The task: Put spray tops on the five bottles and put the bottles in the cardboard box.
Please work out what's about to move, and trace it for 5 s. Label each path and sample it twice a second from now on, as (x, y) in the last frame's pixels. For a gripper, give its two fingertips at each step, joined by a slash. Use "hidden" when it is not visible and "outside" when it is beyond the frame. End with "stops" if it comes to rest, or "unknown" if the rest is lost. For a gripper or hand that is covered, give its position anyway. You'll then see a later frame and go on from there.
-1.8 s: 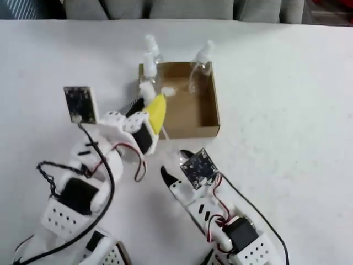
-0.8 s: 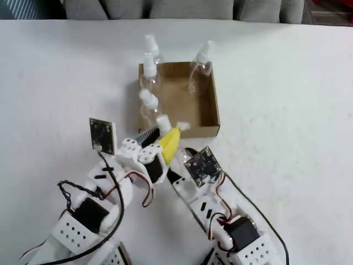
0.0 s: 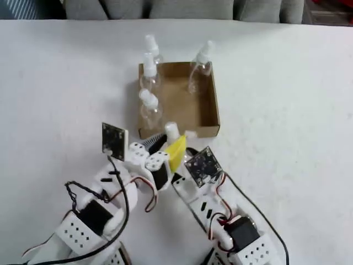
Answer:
white spray top: (174, 136) (173, 138) (176, 138) (177, 139) (185, 134) (193, 128) (199, 121) (204, 114) (218, 106) (223, 91) (216, 81)
clear plastic bottle: (180, 162) (180, 162) (180, 162) (181, 162) (188, 159) (195, 153) (197, 145) (200, 137) (210, 125) (214, 109) (208, 102)
left gripper: (167, 134)/(185, 135) (167, 136)/(184, 137) (169, 137)/(194, 143) (170, 136)/(200, 147) (166, 136)/(196, 149) (152, 138)/(179, 151) (127, 142)/(144, 149) (101, 146)/(109, 147) (91, 147)/(95, 147) stops
right gripper: (168, 164)/(186, 147) (168, 164)/(185, 148) (168, 164)/(186, 148) (169, 164)/(186, 147) (176, 160)/(194, 144) (182, 153)/(202, 137) (184, 141)/(207, 128) (185, 129)/(213, 119) (194, 115)/(228, 109) (198, 99)/(233, 94) (193, 91)/(224, 85)

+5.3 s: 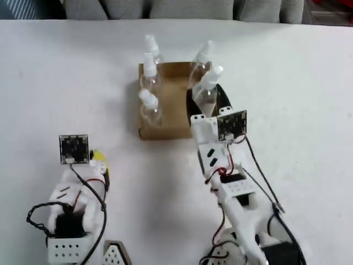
white spray top: (211, 78) (214, 74) (217, 72) (215, 75) (214, 77) (215, 79) (211, 82) (205, 84) (201, 85) stops
clear plastic bottle: (204, 100) (206, 96) (208, 93) (207, 96) (206, 97) (206, 100) (204, 103) (198, 106) (196, 107) stops
right gripper: (189, 89)/(217, 84) (192, 83)/(218, 79) (196, 81)/(221, 77) (195, 84)/(219, 80) (194, 85)/(218, 82) (194, 88)/(218, 85) (191, 92)/(216, 89) (185, 95)/(211, 91) (183, 96)/(209, 92) stops

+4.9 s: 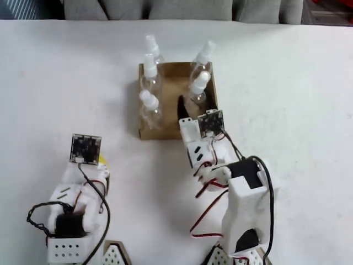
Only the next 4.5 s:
left gripper: (94, 153)/(99, 153) (94, 153)/(99, 153) (94, 153)/(99, 153) (94, 153)/(99, 153) (95, 154)/(100, 154) (96, 155)/(101, 155) (96, 155)/(101, 155) (97, 156)/(102, 156) (98, 166)/(103, 166) (99, 172)/(104, 172)
right gripper: (181, 96)/(208, 91) (181, 98)/(212, 92) (181, 101)/(217, 93) (191, 102)/(228, 95) (221, 105)/(244, 101) (238, 113)/(243, 113) (241, 128)/(246, 129) (240, 157)/(246, 158) (242, 180)/(247, 181) (244, 184)/(249, 185)

